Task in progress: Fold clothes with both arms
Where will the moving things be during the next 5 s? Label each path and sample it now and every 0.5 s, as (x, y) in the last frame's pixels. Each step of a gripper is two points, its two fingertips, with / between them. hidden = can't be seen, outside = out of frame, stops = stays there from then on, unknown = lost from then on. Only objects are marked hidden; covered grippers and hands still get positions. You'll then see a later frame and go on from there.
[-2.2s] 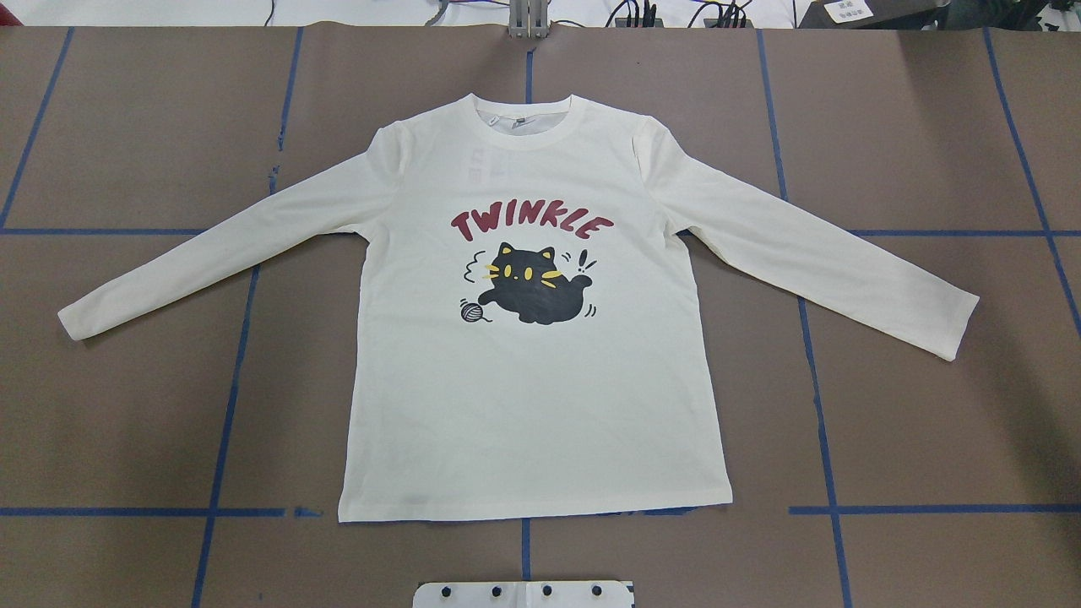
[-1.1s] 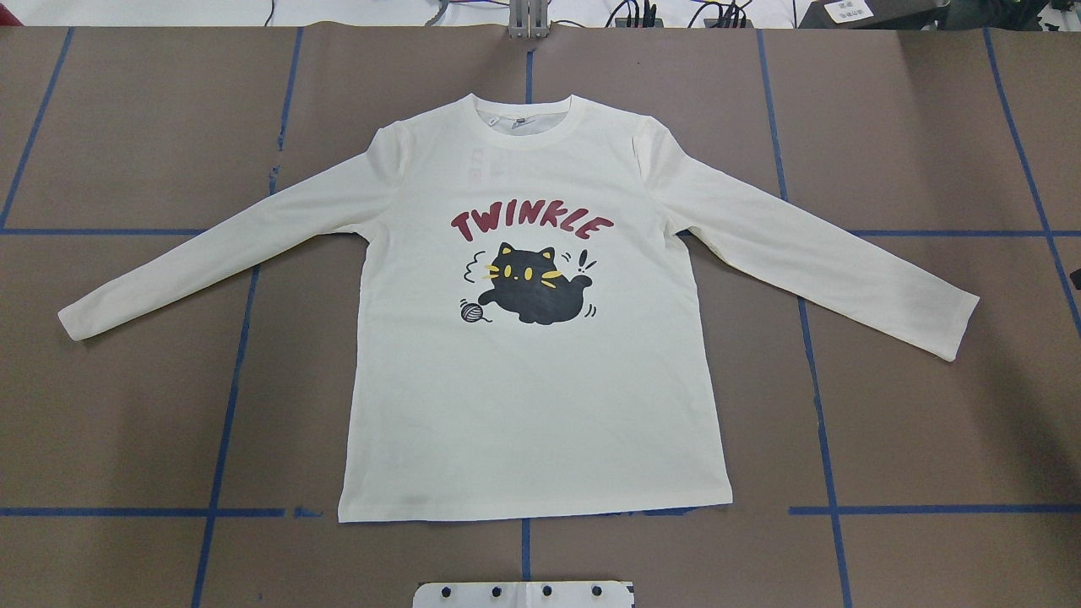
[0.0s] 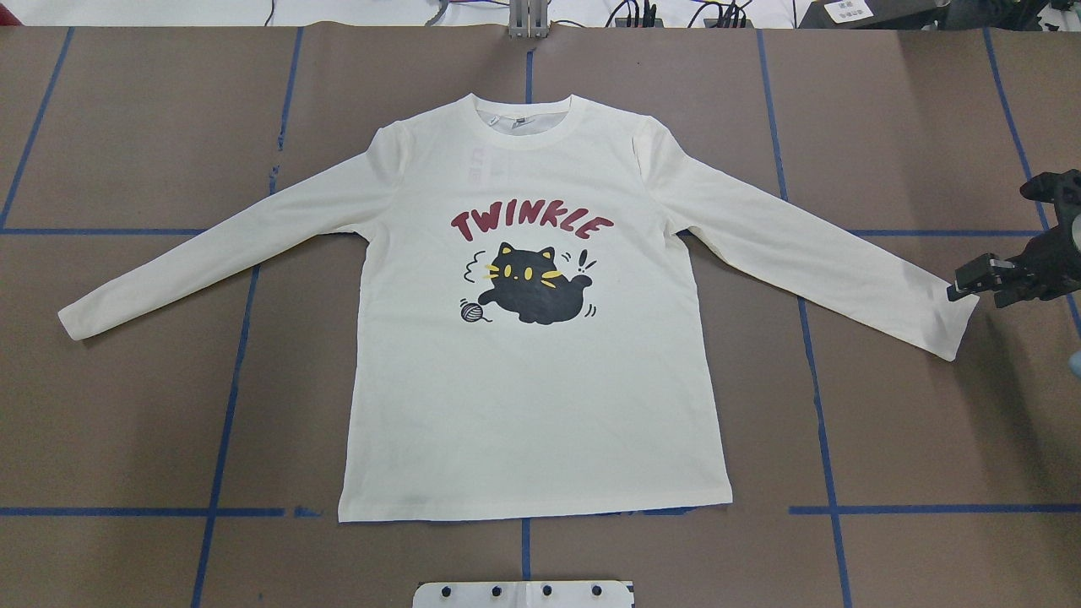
white long-sleeve cat shirt: (532, 304) (532, 304) (532, 304) (532, 304) (524, 302) (512, 302) (501, 304) stops
robot's left gripper: outside outside outside outside outside outside outside outside outside/(16, 243) (5, 273)/(57, 272) (34, 297)/(75, 296)
robot's right gripper: (949, 299)/(993, 304) (952, 302)/(994, 308) (954, 299)/(970, 301) (940, 284)/(941, 284) (831, 221)/(832, 221) (617, 150)/(618, 150) (440, 173)/(441, 173) (378, 210)/(379, 210) (340, 205)/(380, 221) (420, 153)/(482, 189) (527, 162)/(589, 193)

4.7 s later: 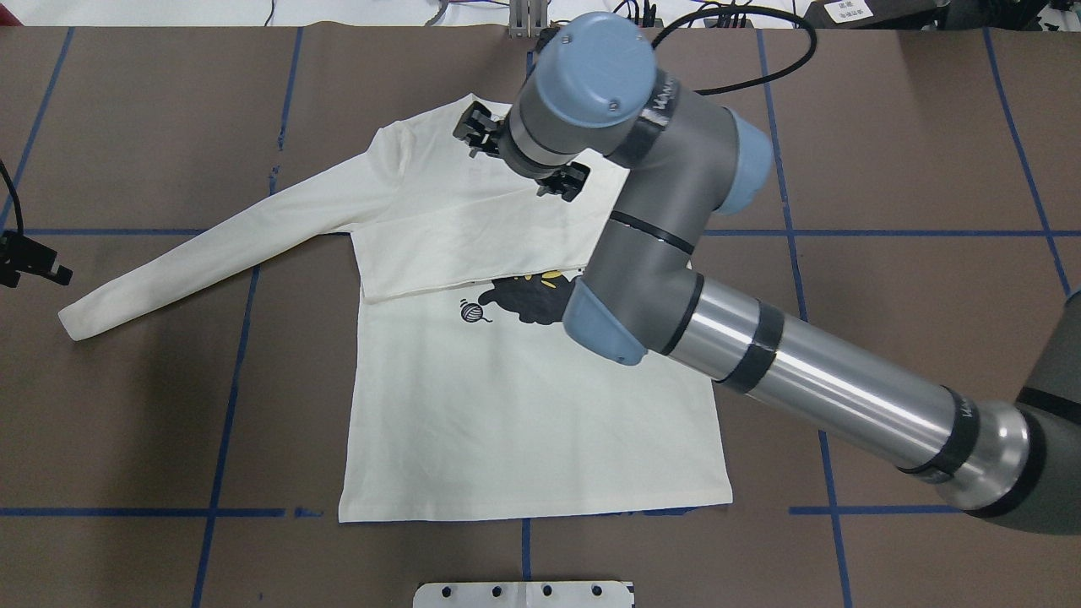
white long-sleeve cat shirt: (498, 307) (498, 307) (498, 307) (500, 307) (507, 308) (517, 310) (527, 312) stops
robot's left gripper: (17, 281)/(67, 280) (40, 303)/(78, 302) (55, 313)/(84, 313) (84, 304)/(86, 304) (216, 211)/(218, 210) (505, 180)/(506, 179) (675, 214)/(676, 213) (677, 249)/(707, 233) (588, 268)/(643, 246) (441, 257)/(499, 248) (390, 258)/(448, 253)
robot's right gripper: (478, 154)/(539, 189) (531, 163)/(592, 194) (530, 165)/(591, 196) (525, 163)/(587, 194) (568, 160)/(629, 191) (754, 147)/(816, 173) (896, 160)/(958, 184) (914, 166)/(975, 190) (863, 196)/(926, 224) (723, 313)/(783, 348) (668, 425)/(722, 464)

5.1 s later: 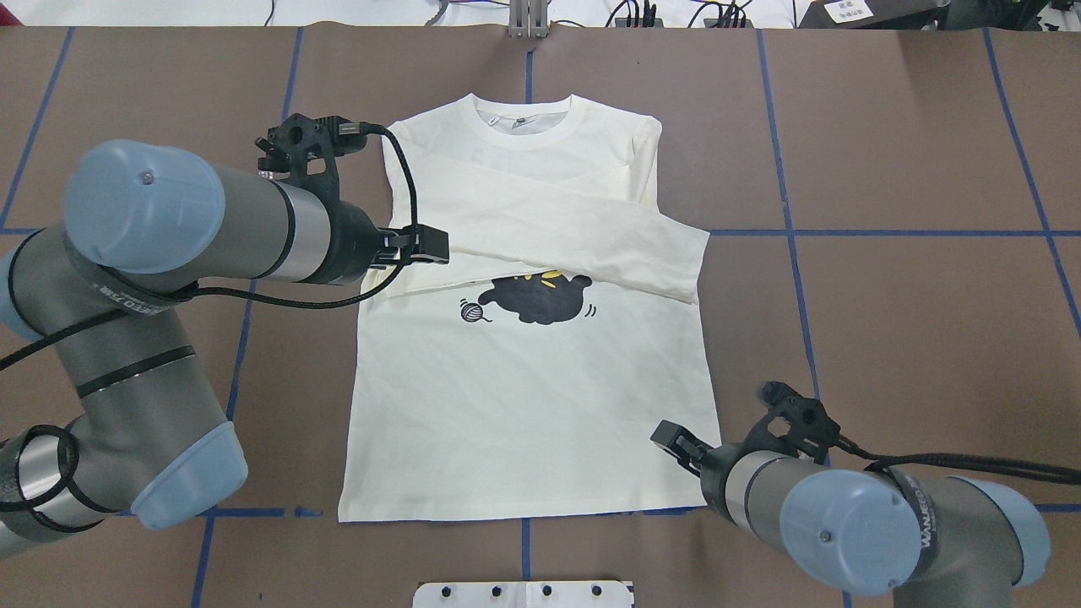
robot's left gripper: (388, 259)/(446, 254) (383, 261)/(441, 255) (383, 262)/(440, 256) (375, 266)/(432, 260) (368, 269)/(425, 263) (367, 270)/(425, 264) (362, 287)/(419, 273) (343, 408)/(397, 384) (329, 492)/(382, 470) (317, 509)/(364, 491) (328, 513)/(356, 502)
robot's right gripper: (666, 437)/(719, 477) (673, 478)/(722, 516) (693, 485)/(742, 521) (701, 491)/(742, 520) (708, 492)/(738, 513) (724, 491)/(730, 495) (721, 491)/(723, 492) (726, 509)/(727, 510) (730, 523)/(732, 525) stops

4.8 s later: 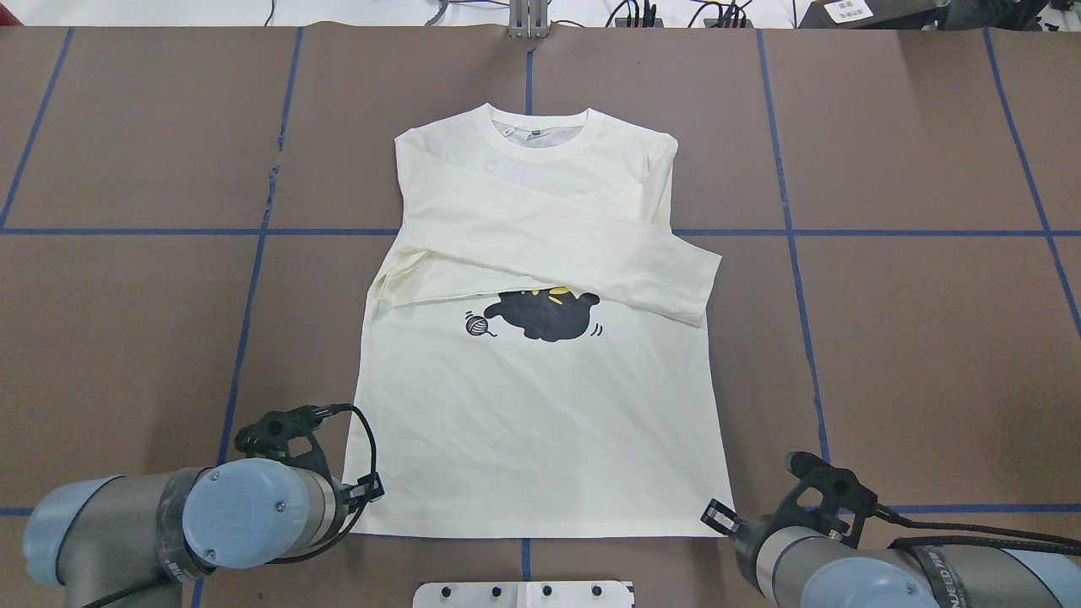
white long-sleeve cat shirt: (535, 329) (535, 329) (535, 329) (535, 329) (535, 330) (536, 345) (538, 349) (538, 316) (537, 270) (535, 259) (534, 248)
robot's left gripper: (320, 513)/(362, 497) (335, 516)/(349, 510) (329, 522)/(355, 511) (330, 525)/(352, 516) (342, 523)/(342, 523) (345, 540)/(346, 539) (343, 548)/(344, 547) (356, 388)/(357, 388) (363, 256)/(363, 256) (373, 189)/(374, 189) (360, 173)/(361, 173)
robot's right gripper: (732, 525)/(734, 526) (731, 526)/(733, 527) (731, 526)/(733, 527) (731, 526)/(733, 527) (730, 527)/(732, 528) (728, 534)/(729, 535) (733, 516)/(735, 517) (722, 390)/(724, 391) (717, 277)/(719, 278) (699, 209)/(700, 210) (690, 174)/(692, 174)

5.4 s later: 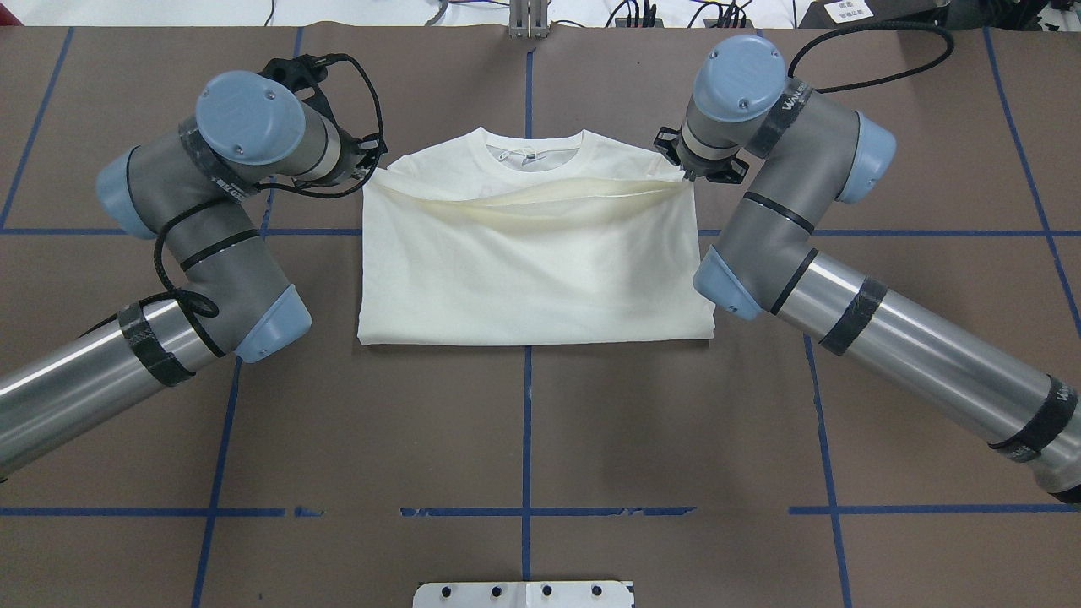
white long-sleeve cat shirt: (534, 245) (534, 243) (534, 243) (534, 243) (534, 243) (534, 243) (534, 243) (569, 287) (619, 352) (650, 427) (650, 427)
robot's left gripper: (360, 172)/(360, 171) (357, 177)/(358, 177) (345, 178)/(370, 169) (340, 167)/(371, 156) (339, 167)/(370, 156) (340, 160)/(371, 149) (343, 151)/(373, 140) (343, 150)/(373, 139) (354, 153)/(384, 142) (415, 226)/(445, 211) (422, 348)/(457, 326)
robot's right gripper: (692, 175)/(693, 176) (695, 178)/(697, 179) (678, 170)/(701, 179) (672, 194)/(714, 215) (684, 270)/(728, 299) (684, 296)/(727, 325) (692, 322)/(712, 337) (708, 351)/(710, 353) (749, 514)/(751, 516) outside (719, 434)/(784, 476)

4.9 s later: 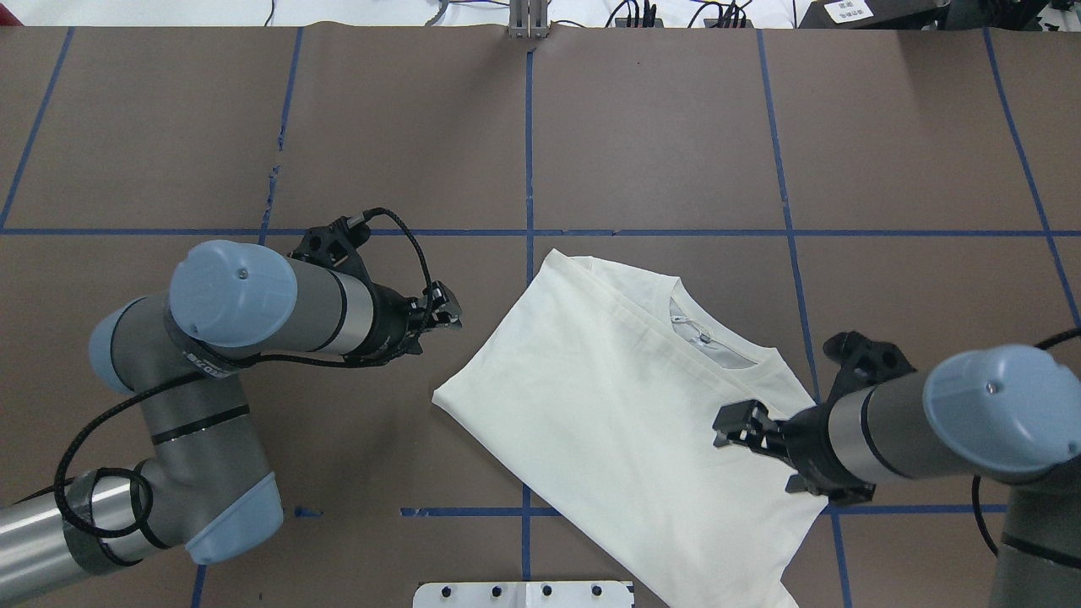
white long-sleeve cat shirt: (650, 427) (650, 427) (650, 427) (639, 415) (602, 372) (564, 330) (535, 297) stops
robot's left gripper: (422, 336)/(457, 315) (430, 402)/(465, 378) (439, 404)/(465, 385) (431, 381)/(432, 380) (413, 251)/(414, 250) (448, 119)/(449, 118) (431, 124)/(464, 102) (429, 138)/(462, 114) (429, 143)/(463, 120) (431, 149)/(465, 125) (428, 153)/(461, 131)
robot's right gripper: (721, 457)/(787, 498) (725, 332)/(783, 375) (729, 321)/(787, 364) (728, 320)/(786, 363) (719, 315)/(776, 358) (690, 319)/(747, 361) (630, 356)/(688, 395) (601, 392)/(654, 433) (596, 393)/(643, 430) (603, 398)/(648, 433) (610, 411)/(641, 435)

